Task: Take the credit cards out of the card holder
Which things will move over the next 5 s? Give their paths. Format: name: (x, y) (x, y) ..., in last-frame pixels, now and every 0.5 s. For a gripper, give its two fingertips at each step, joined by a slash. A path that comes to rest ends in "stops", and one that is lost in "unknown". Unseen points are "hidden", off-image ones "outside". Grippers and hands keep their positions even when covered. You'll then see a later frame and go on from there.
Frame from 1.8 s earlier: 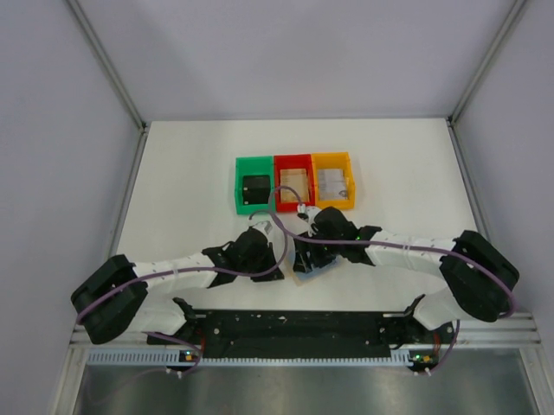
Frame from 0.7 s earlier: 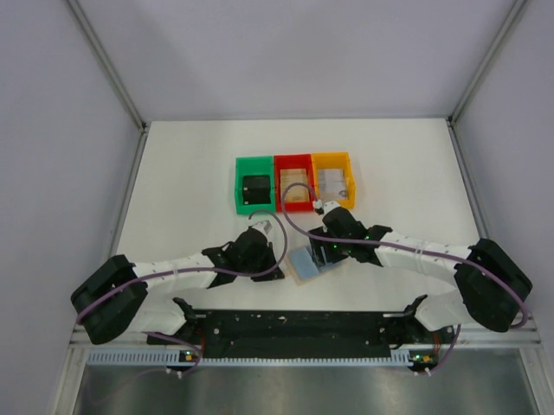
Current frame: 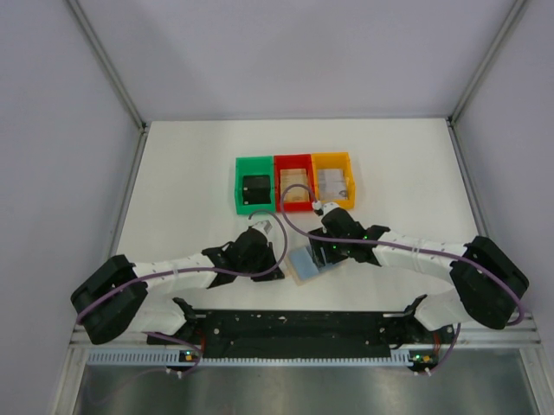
card holder with blue sleeves: (315, 261) (312, 260) (307, 262) (305, 264) stops
robot's left gripper: (283, 276)/(283, 276) (283, 276)/(283, 276) (284, 277)/(284, 277) (281, 277)/(281, 277) (264, 269)/(269, 268) (281, 257)/(292, 254) (300, 258)/(307, 254) (299, 263)/(304, 259) (302, 262)/(305, 260) (304, 261)/(304, 261) (296, 266)/(296, 266)
robot's right gripper: (315, 259)/(332, 252) (311, 261)/(326, 255) (298, 266)/(309, 262) (285, 273)/(294, 268) (279, 270)/(288, 263) (309, 253)/(315, 250) (310, 257)/(314, 256) stops

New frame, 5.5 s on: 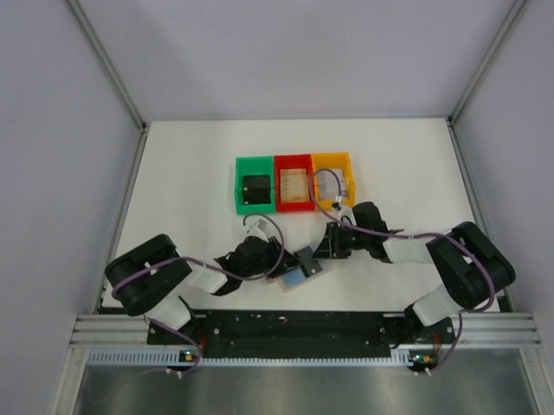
black credit card: (308, 261) (310, 261) (306, 263) (298, 266) (292, 261) (291, 257) (295, 254) (296, 240) (296, 230) (293, 223) (278, 208)
robot's left gripper: (298, 265)/(302, 262) (302, 264)/(307, 260) (300, 265)/(300, 265) (292, 266)/(292, 266) (281, 263)/(281, 263) (288, 259)/(288, 259) (287, 255)/(291, 258) (271, 237)/(281, 245) (283, 236)/(289, 243) (288, 232)/(288, 233) (266, 211)/(266, 211)
robot's right gripper: (313, 257)/(316, 257) (313, 256)/(317, 256) (314, 256)/(317, 256) (314, 256)/(317, 256) (315, 249)/(322, 247) (300, 254)/(304, 244) (298, 256)/(298, 256) (298, 236)/(298, 236) (300, 225)/(300, 225) (300, 225)/(300, 225) (305, 231)/(308, 219)

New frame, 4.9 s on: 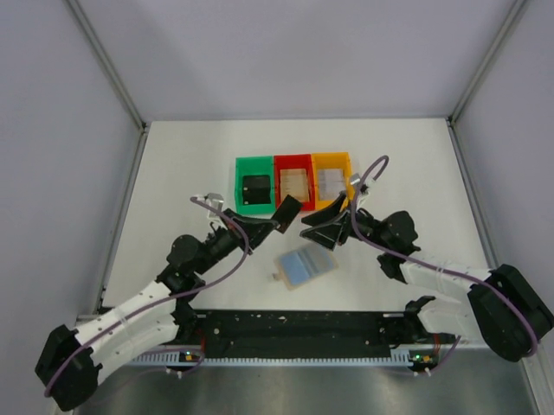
black credit card: (287, 214) (252, 190) (255, 184) (256, 188) stops
robot's left gripper: (277, 220)/(277, 220) (245, 203)/(245, 203) (250, 182)/(250, 182) (255, 189)/(255, 189) (250, 184)/(257, 186) (238, 166)/(252, 170) (279, 212)/(291, 218) (297, 258)/(299, 259) (297, 269)/(297, 269) stops
robot's right gripper: (302, 231)/(303, 219) (308, 239)/(317, 224) (309, 244)/(320, 227) (310, 243)/(320, 227) (309, 244)/(320, 227) (311, 245)/(322, 230) (313, 247)/(328, 238) (314, 259)/(329, 255) (314, 261)/(326, 258) (313, 264)/(325, 262) (304, 266)/(313, 264)

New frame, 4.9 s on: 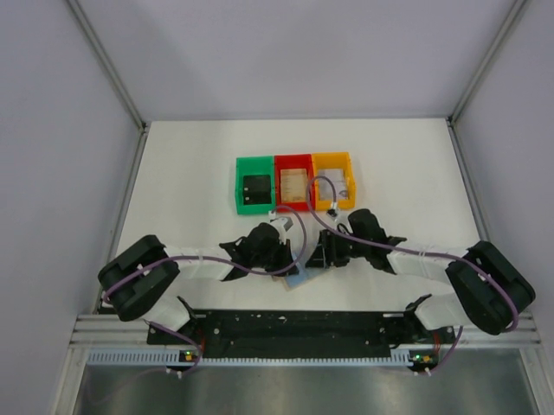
gold credit card: hidden (317, 259) (317, 259) (317, 259) (316, 259) (314, 259) hidden hidden (293, 270) stops
robot's left gripper: (299, 271)/(299, 271) (287, 269)/(287, 269) (276, 254)/(278, 254) (294, 266)/(296, 266) (299, 270)/(299, 270) (299, 271)/(300, 271) (300, 272)/(300, 272) (282, 262)/(283, 262) (279, 266)/(280, 266) (282, 273)/(282, 273) (284, 272)/(284, 272)
robot's right gripper: (306, 266)/(315, 264) (288, 265)/(295, 263) (289, 266)/(298, 262) (311, 262)/(325, 259) (313, 262)/(326, 259) (311, 266)/(322, 263) (306, 265)/(312, 264) (290, 272)/(296, 269) (294, 264)/(300, 262) (296, 266)/(303, 264) (298, 265)/(303, 264)

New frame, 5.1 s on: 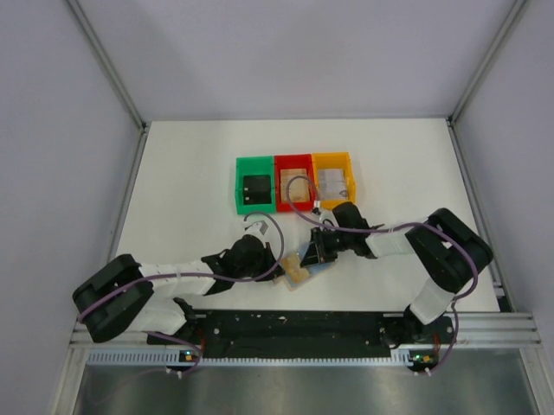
robot's left gripper: (284, 272)/(284, 272) (284, 271)/(284, 271) (284, 272)/(284, 272) (284, 260)/(287, 259) (285, 261)/(285, 261) (285, 264)/(285, 264) stops
robot's right gripper: (301, 266)/(302, 266) (305, 264)/(305, 264) (310, 262)/(311, 262) (309, 262)/(311, 262) (308, 261)/(310, 261) (303, 265)/(305, 265) (303, 267)/(303, 267) (307, 262)/(307, 262) (306, 261)/(308, 261) (306, 263)/(306, 263) (311, 260)/(312, 261)

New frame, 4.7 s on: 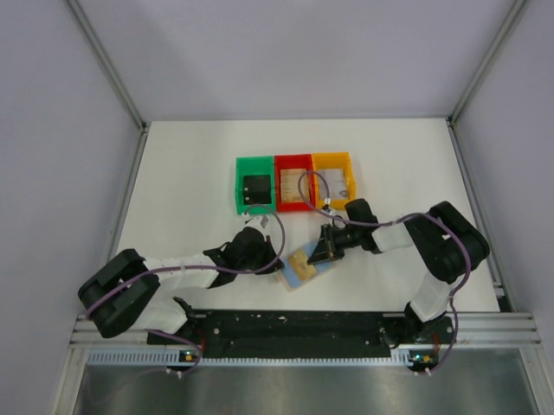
gold credit card: (302, 265) (305, 264) (305, 260) (312, 246) (308, 207) (301, 182) (296, 187) stops
robot's left gripper: (284, 265)/(284, 265) (283, 266)/(283, 266) (282, 266)/(282, 266) (274, 253)/(275, 253) (223, 218)/(244, 215) (175, 215)/(206, 211) (166, 217)/(199, 212) (166, 217)/(198, 212) (164, 218)/(197, 212) (146, 224)/(178, 214) (133, 232)/(164, 218)
robot's right gripper: (308, 262)/(308, 262) (309, 260)/(311, 261) (309, 261)/(309, 261) (316, 241)/(316, 241) (312, 191)/(312, 191) (302, 180)/(302, 180) (295, 194)/(295, 194) (293, 192)/(295, 179) (311, 214)/(330, 198) (382, 200)/(415, 202) (432, 198)/(469, 212)

